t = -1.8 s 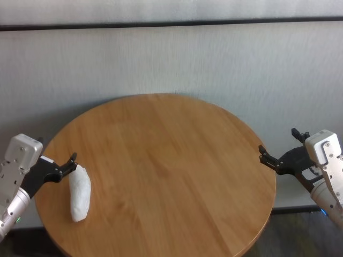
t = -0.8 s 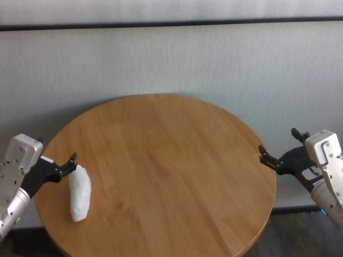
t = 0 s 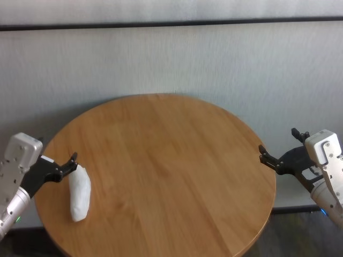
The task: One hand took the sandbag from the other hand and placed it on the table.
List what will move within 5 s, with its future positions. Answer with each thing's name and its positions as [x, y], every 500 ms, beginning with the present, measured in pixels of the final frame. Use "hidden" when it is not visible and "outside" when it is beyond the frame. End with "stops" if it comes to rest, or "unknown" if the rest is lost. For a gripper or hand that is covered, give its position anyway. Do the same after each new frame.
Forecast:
robot's left gripper: [57, 148] [59, 156] [69, 159] [72, 171] [72, 182] [82, 186] [78, 189] [80, 193] [80, 195] stops

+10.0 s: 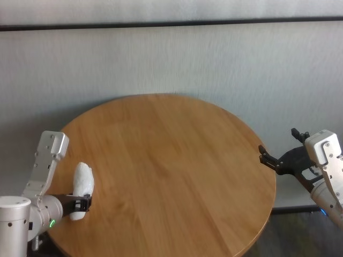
white sandbag: [82, 191] [84, 191] [88, 182] [93, 173] [98, 164] [103, 158] [110, 155] [120, 153] [129, 151] [140, 148] [150, 146]
robot's left gripper: [79, 197] [79, 197] [85, 191] [87, 180] [95, 173] [98, 169] [104, 167] [113, 164] [124, 165] [132, 164] [143, 163]

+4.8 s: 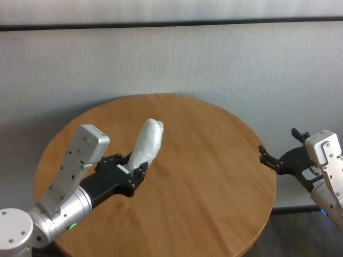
white sandbag: [146, 147] [157, 145] [160, 144] [162, 142] [163, 141] stops
robot's left gripper: [138, 162] [147, 162] [150, 158] [152, 159] [155, 156] stops

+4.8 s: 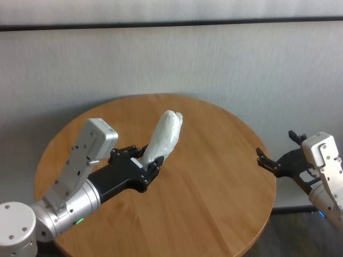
robot's right gripper: [277, 144] [271, 148] [266, 141] [264, 140] [264, 129] [255, 132] [246, 138] [242, 133] [232, 134] [221, 135] [209, 139]

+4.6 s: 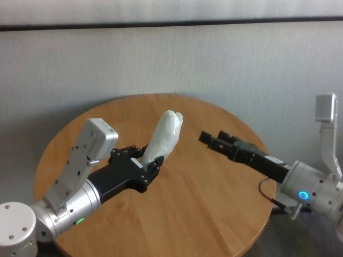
robot's right gripper: [218, 137] [208, 138] [206, 136] [202, 139] [196, 140] [184, 136] [183, 132] [179, 135] [175, 134] [172, 134] [171, 134]

